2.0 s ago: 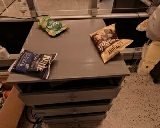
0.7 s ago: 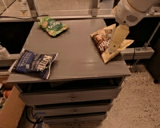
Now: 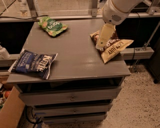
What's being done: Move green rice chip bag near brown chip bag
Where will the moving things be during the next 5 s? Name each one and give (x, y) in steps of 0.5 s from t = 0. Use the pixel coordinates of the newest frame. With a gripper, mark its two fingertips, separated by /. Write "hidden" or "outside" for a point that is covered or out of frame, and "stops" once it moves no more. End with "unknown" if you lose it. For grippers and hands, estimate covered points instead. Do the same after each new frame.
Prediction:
green rice chip bag: (53, 26) (53, 26) (53, 26) (53, 26) (53, 26) (53, 26) (53, 26) (53, 26) (53, 26) (52, 26) (50, 26)
robot gripper: (98, 48)/(102, 11) (90, 44)/(94, 12) (80, 40)/(87, 12) (70, 37)/(79, 14) (63, 36)/(73, 15) (59, 35)/(69, 15) (56, 36)/(66, 17) (51, 35)/(62, 18) (46, 34)/(56, 18) (44, 34)/(53, 19) (43, 34)/(51, 20)

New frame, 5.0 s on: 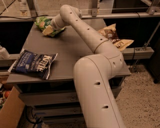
green rice chip bag: (50, 26) (48, 26) (49, 24) (51, 24) (56, 24) (61, 24) (69, 25) (77, 25) (84, 26) (86, 30) (86, 32)
robot gripper: (43, 34)/(51, 20) (46, 32)/(49, 24) (48, 30)/(51, 24) (52, 29)/(54, 24) (57, 29)/(59, 24) (64, 29)/(65, 24) (72, 30)/(73, 25) (81, 30)/(82, 25) (88, 30)/(89, 25) (90, 33)/(91, 28) (90, 35)/(91, 30)

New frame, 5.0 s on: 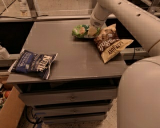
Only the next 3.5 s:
robot gripper: (90, 35)/(91, 30) (90, 37)/(91, 29) (89, 39)/(92, 27) (89, 42)/(92, 23) (90, 42)/(96, 19) (95, 38)/(105, 17) (98, 32)/(113, 15) (98, 31)/(114, 14)

